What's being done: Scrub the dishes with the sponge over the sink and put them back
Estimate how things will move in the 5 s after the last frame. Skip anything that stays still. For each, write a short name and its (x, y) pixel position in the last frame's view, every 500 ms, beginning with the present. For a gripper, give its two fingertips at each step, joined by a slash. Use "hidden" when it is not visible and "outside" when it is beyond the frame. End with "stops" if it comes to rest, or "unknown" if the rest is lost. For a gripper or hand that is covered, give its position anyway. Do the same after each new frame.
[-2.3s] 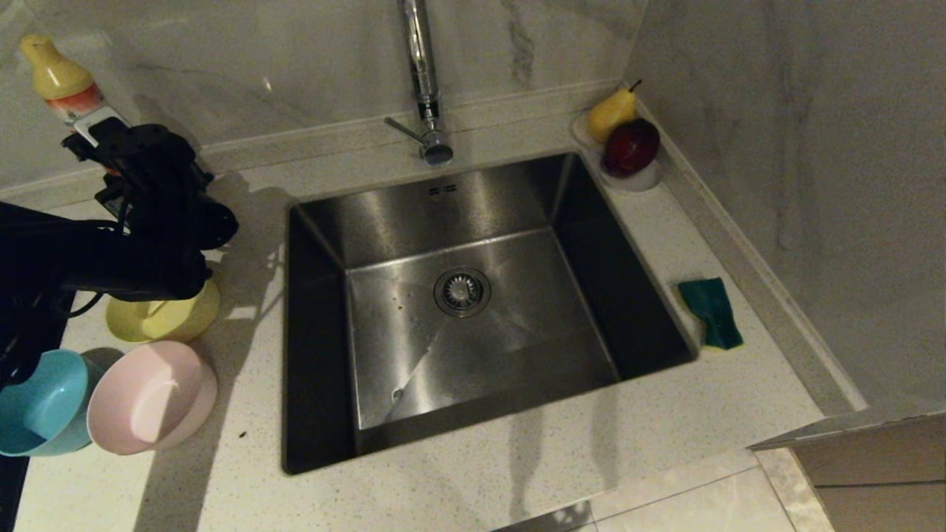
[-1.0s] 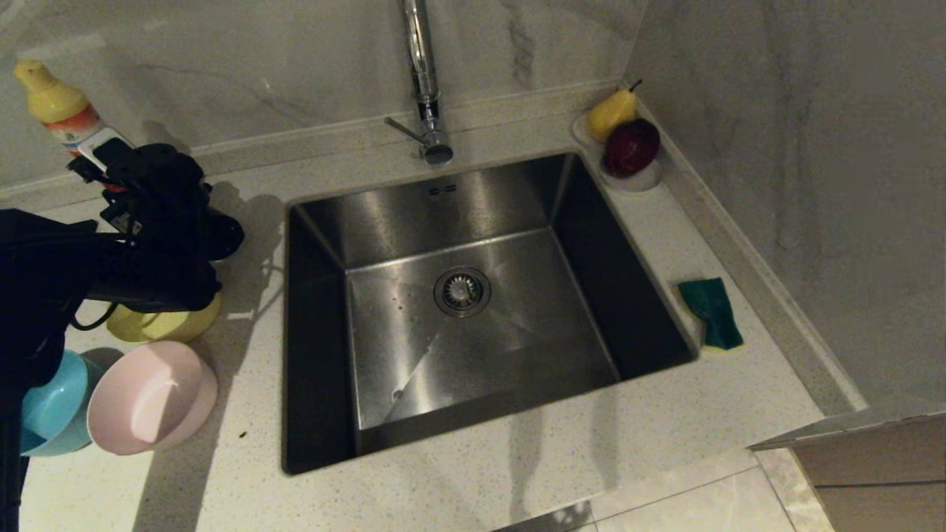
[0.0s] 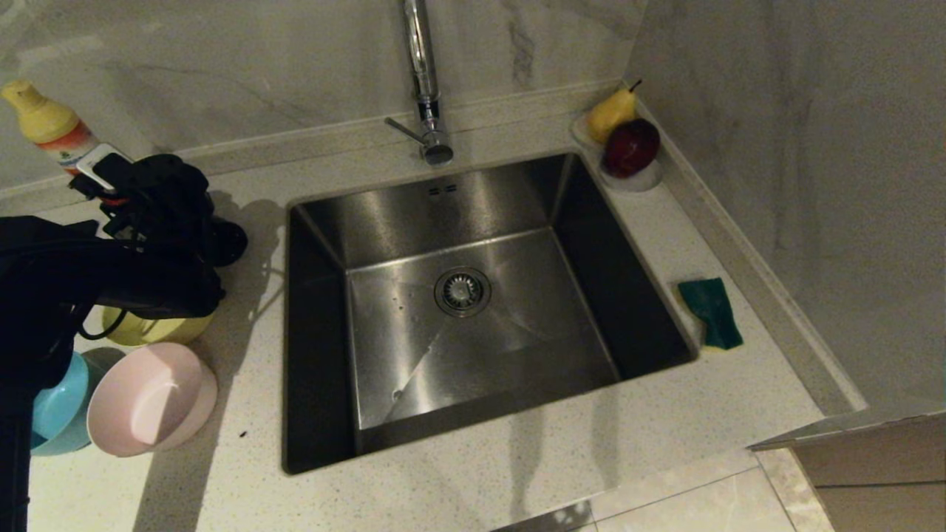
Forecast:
robot's left gripper: (109, 208)/(138, 186) (108, 216)/(145, 188) (87, 211)/(141, 169) (10, 153)/(85, 102) outside outside outside (106, 220)/(107, 220) (274, 127)/(275, 127) (348, 105)/(349, 105) (376, 95)/(377, 95)

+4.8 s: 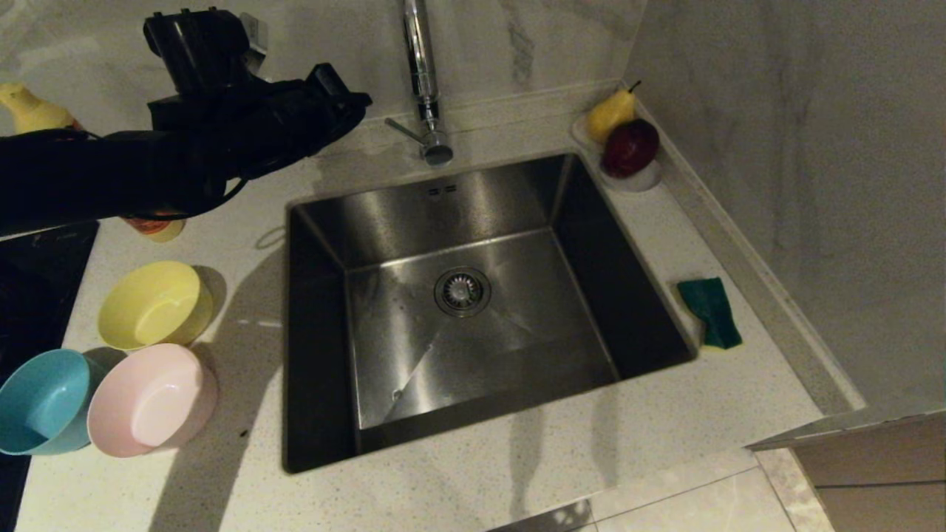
robot's left gripper: (364, 100)/(364, 99) (387, 109)/(387, 108) (390, 118)/(391, 117) (392, 125)/(392, 124) (397, 148)/(397, 148) (360, 111)/(360, 111) (280, 89)/(281, 89) (90, 105)/(92, 105) outside outside outside

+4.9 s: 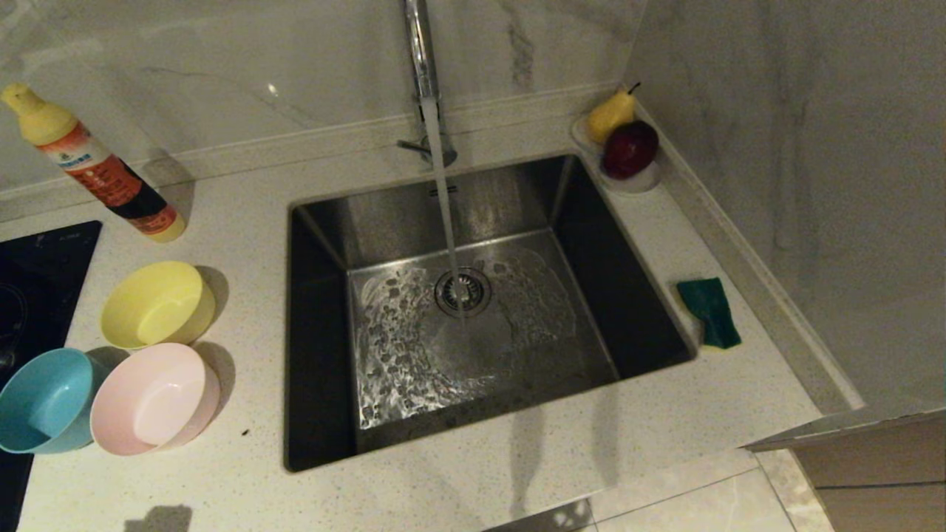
robot's right gripper: outside outside outside outside outside outside (861, 341)/(862, 340) (759, 356)/(760, 355) (742, 378)/(759, 371) (702, 367)/(752, 353) (685, 347)/(745, 333)

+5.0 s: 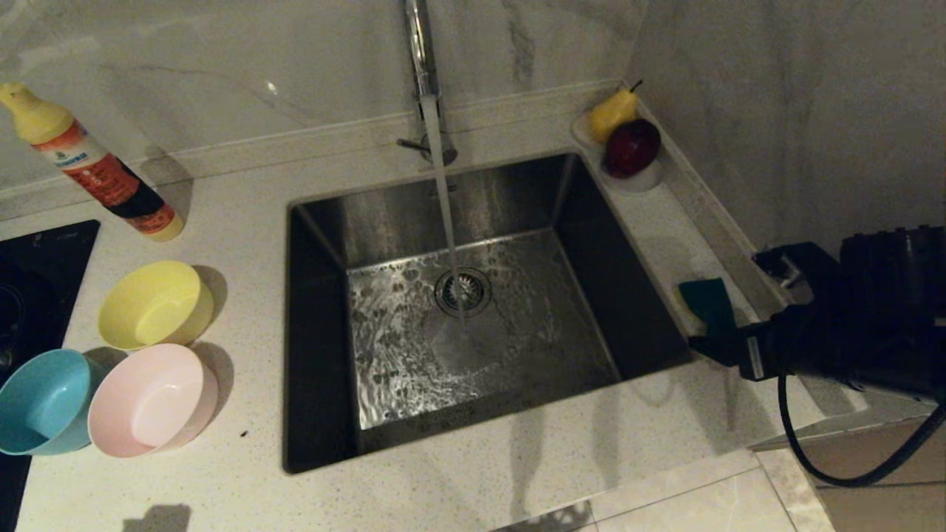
green and yellow sponge: (709, 313) (709, 313) (709, 313) (709, 313) (713, 312) (727, 322) (761, 356) (785, 386) (724, 358) (676, 345) (667, 348)
robot's right gripper: (685, 347)/(745, 333) (680, 341)/(744, 325) (677, 341)/(743, 326) (688, 339)/(724, 331) (703, 334)/(705, 333) (716, 326)/(718, 326) (749, 370)/(751, 369) (785, 417)/(786, 416) (719, 402)/(720, 401) (660, 361)/(661, 361) (660, 374)/(661, 373)

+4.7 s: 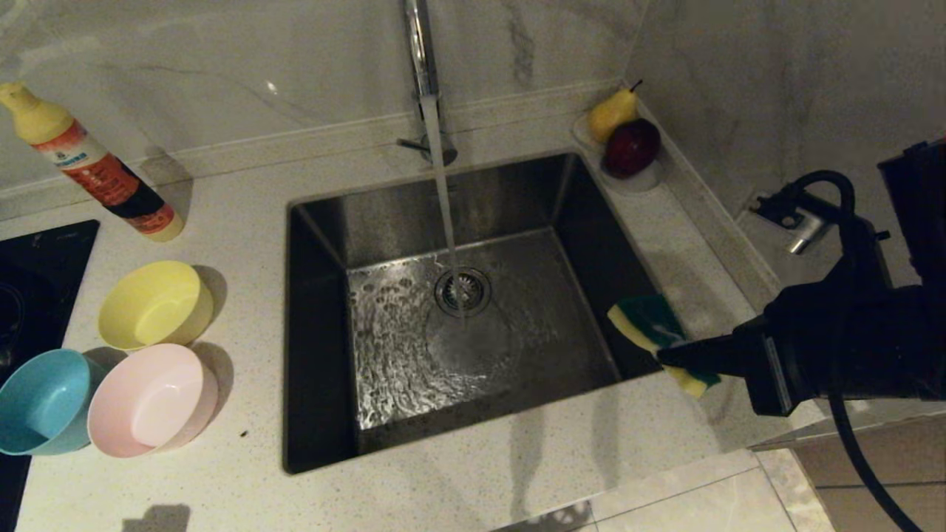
robot's left gripper: outside outside outside outside outside outside outside outside outside outside/(4, 419) outside/(33, 424)

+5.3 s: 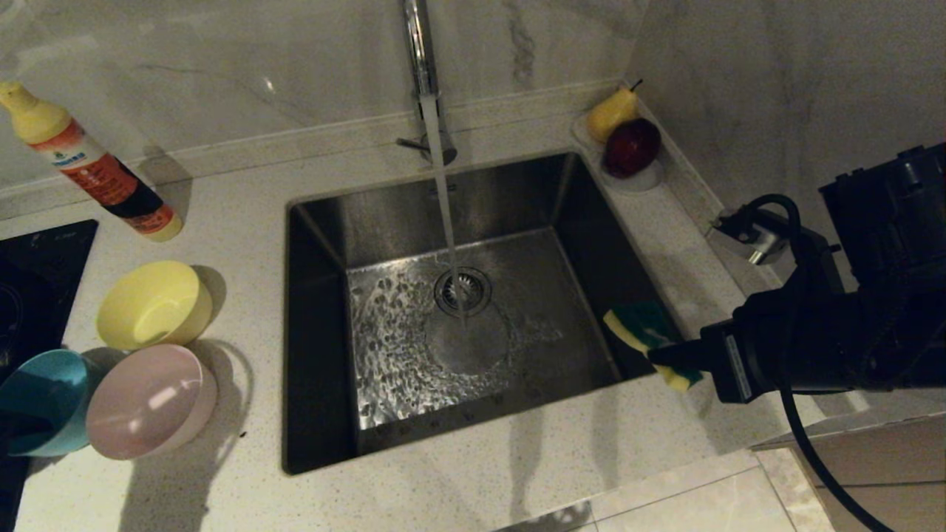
green and yellow sponge: (653, 346) (650, 347) (647, 347) (646, 346) (649, 347) (653, 346) (656, 344) (660, 340) (670, 334) (680, 330) (687, 328)
blue bowl: (47, 403) (40, 412) (33, 421) (6, 388) (0, 313) (20, 244) (40, 174) (248, 193) (378, 213) (411, 226) (433, 237)
robot's left gripper: outside/(42, 426) outside/(29, 440) (1, 458)/(3, 456) outside outside outside outside (208, 215)/(211, 214) (341, 229)/(343, 228) (392, 243)/(394, 242) (398, 247)/(400, 247)
robot's right gripper: (648, 367)/(649, 366) (646, 366)/(648, 366) (644, 367)/(645, 366) (640, 366)/(642, 365) (643, 368)/(645, 367) (646, 367)/(647, 367) (650, 365)/(651, 364) (652, 361)/(653, 361) (662, 355)/(664, 354) (678, 349)/(679, 349) (679, 348)/(680, 347)

